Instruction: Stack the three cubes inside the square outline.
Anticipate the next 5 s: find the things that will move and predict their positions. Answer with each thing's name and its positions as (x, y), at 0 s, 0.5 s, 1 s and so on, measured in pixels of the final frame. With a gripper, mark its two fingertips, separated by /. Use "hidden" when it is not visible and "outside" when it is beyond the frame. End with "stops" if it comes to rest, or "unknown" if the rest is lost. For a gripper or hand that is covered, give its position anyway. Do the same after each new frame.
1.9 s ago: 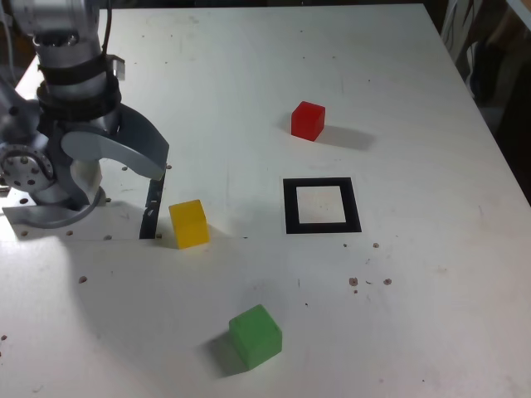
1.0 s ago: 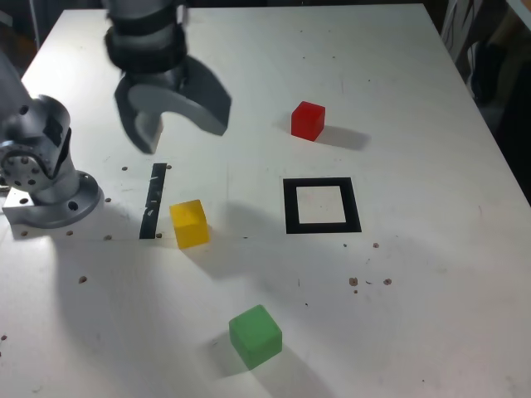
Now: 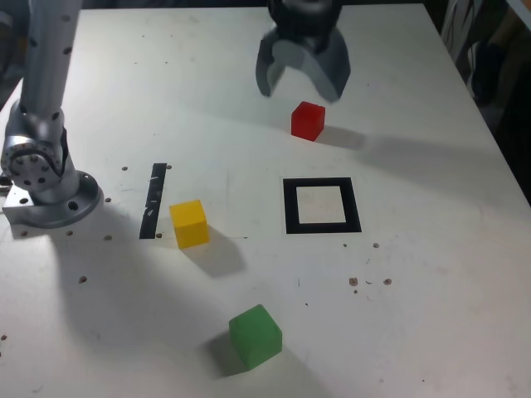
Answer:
red cube: (308, 121) (308, 121) (308, 121) (303, 120) (299, 118) (303, 153) (311, 184) (316, 192) (320, 195) stops
gripper: (331, 110)/(277, 88) (322, 137)/(276, 113) (317, 140)/(283, 123) (308, 139)/(288, 129) (304, 135)/(285, 128) (307, 173)/(285, 169) (319, 200)/(296, 196) (331, 209)/(301, 204) (360, 210)/(296, 198) (291, 161)/(215, 146) (213, 198)/(130, 180)

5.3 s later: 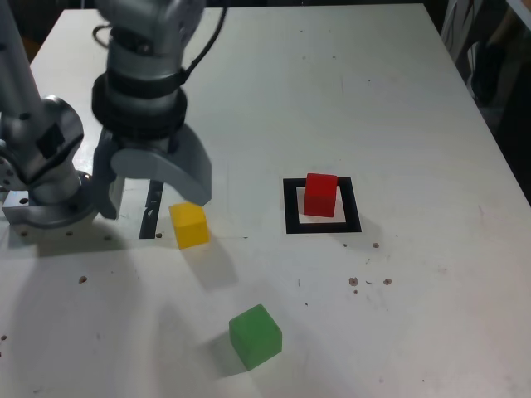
red cube: (320, 195) (320, 195) (320, 195) (320, 195) (320, 195) (320, 195) (320, 195) (293, 195) (206, 195) (194, 193) (194, 193)
yellow cube: (189, 224) (189, 224) (189, 224) (189, 224) (190, 224) (196, 211) (212, 180) (247, 152) (322, 152) (343, 166) (356, 179)
gripper: (202, 214)/(120, 204) (204, 231)/(127, 225) (212, 236)/(138, 230) (226, 241)/(159, 240) (205, 240)/(166, 239) (186, 226)/(171, 226) (194, 215)/(183, 215) (239, 149)/(227, 145) (334, 150)/(322, 148) (335, 170)/(322, 167) (356, 186)/(344, 183)

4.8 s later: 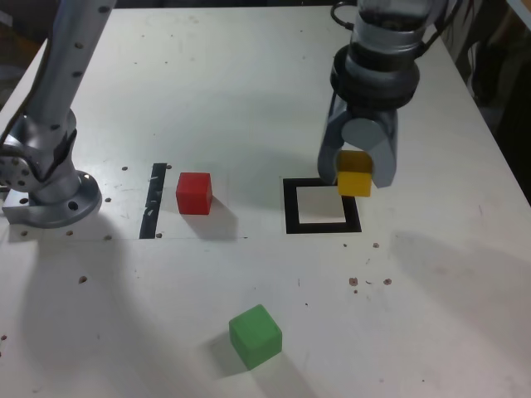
red cube: (194, 193) (194, 193) (194, 193) (194, 193) (194, 193) (195, 194) (195, 196) (208, 194) (240, 188) (271, 182) (297, 181)
yellow cube: (354, 173) (359, 188) (358, 190) stops
gripper: (354, 177)/(342, 174) (393, 199)/(345, 188) (419, 198)/(346, 181) (318, 164)/(246, 147) (232, 167)/(161, 155) (224, 208)/(163, 195) (202, 207)/(179, 202) (196, 208)/(181, 204) (237, 160)/(223, 157) (279, 177)/(265, 174) (298, 191)/(285, 188)

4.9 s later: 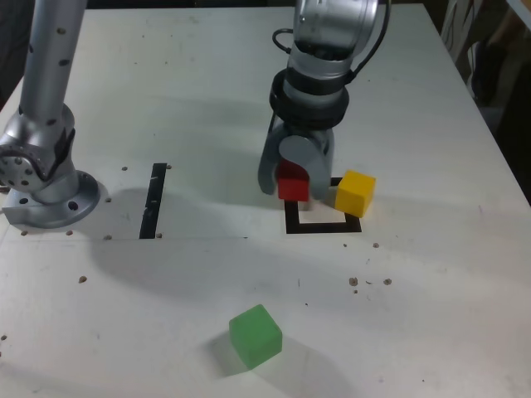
red cube: (294, 180) (309, 184) (314, 193) (312, 196) stops
yellow cube: (356, 193) (360, 195) (366, 197) (370, 197) (373, 197) (375, 198) (376, 198) (377, 198) (377, 198) (374, 199) (374, 183)
gripper: (295, 190)/(281, 187) (309, 195)/(296, 193) (316, 205)/(301, 202) (345, 212)/(293, 200) (362, 209)/(294, 195) (386, 177)/(309, 167) (412, 189)/(335, 174) (415, 212)/(350, 196) (391, 217)/(359, 209) (381, 218)/(360, 212) (373, 202)/(361, 199)

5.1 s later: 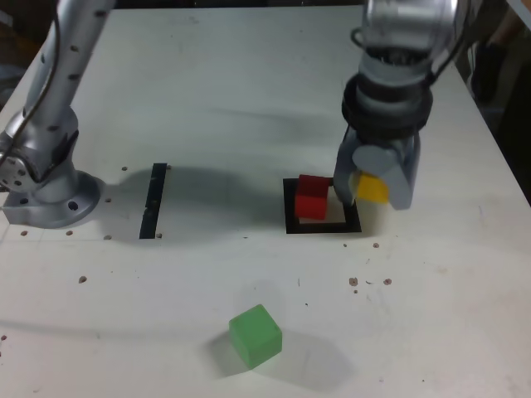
yellow cube: (374, 181) (324, 149) (302, 159) (307, 166) (311, 172) (309, 174) (311, 175) hidden (312, 176) (312, 176) hidden
gripper: (374, 198)/(362, 195) (314, 156)/(300, 153) (301, 176)/(288, 174) (306, 184)/(293, 182) (315, 190)/(299, 188) (336, 198)/(294, 192) (366, 202)/(291, 192) (339, 191)/(258, 180) (299, 261)/(213, 255) (272, 309)/(179, 303) (268, 340)/(173, 330)

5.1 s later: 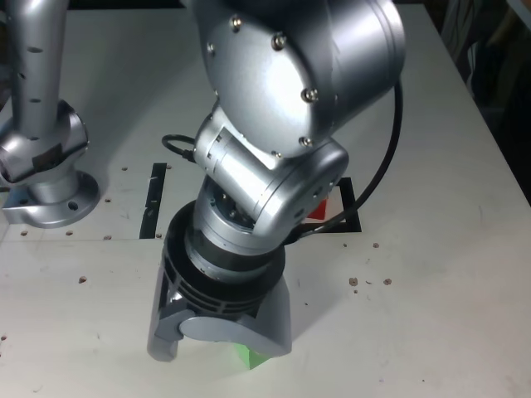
green cube: (256, 336) (256, 336) (256, 336) (253, 334) (249, 329) (265, 302) (284, 227) (303, 153) (311, 143) stops
gripper: (268, 343)/(174, 332) (293, 348)/(206, 347) (287, 351)/(215, 350) (264, 343)/(225, 344) (245, 335)/(224, 336) (256, 309)/(240, 308) (264, 143)/(249, 141) (304, 143)/(288, 139) (313, 155)/(297, 151) (313, 154)/(297, 150) (315, 159)/(295, 153)

